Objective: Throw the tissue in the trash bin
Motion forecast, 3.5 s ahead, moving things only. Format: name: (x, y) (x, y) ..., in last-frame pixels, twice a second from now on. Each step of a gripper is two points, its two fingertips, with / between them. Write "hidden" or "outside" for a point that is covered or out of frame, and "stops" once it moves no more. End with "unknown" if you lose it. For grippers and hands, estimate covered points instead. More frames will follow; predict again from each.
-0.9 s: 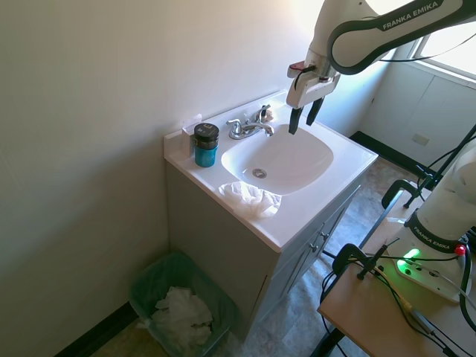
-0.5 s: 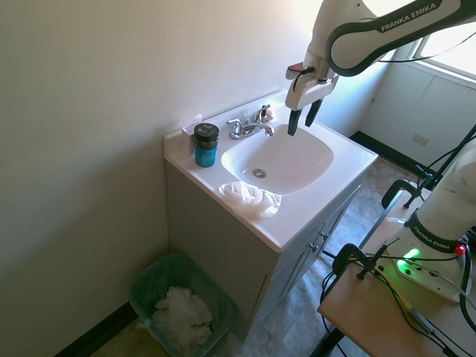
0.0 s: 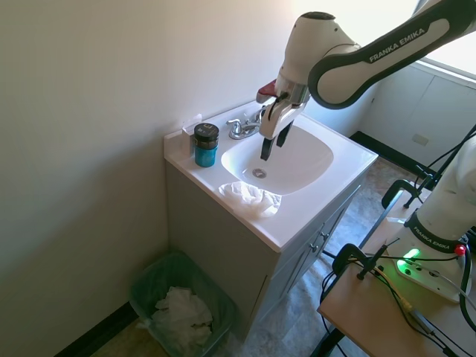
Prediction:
crumpled white tissue: (250, 199) (249, 200) (248, 200) (247, 198) (245, 194) (227, 186) (193, 195) (170, 226)
gripper: (279, 145)/(265, 158) (266, 182)/(253, 199) (265, 195)/(253, 212) (261, 196)/(252, 209) (260, 199)/(255, 205) (241, 189)/(241, 190) (197, 201)/(197, 201) (179, 230)/(179, 230)

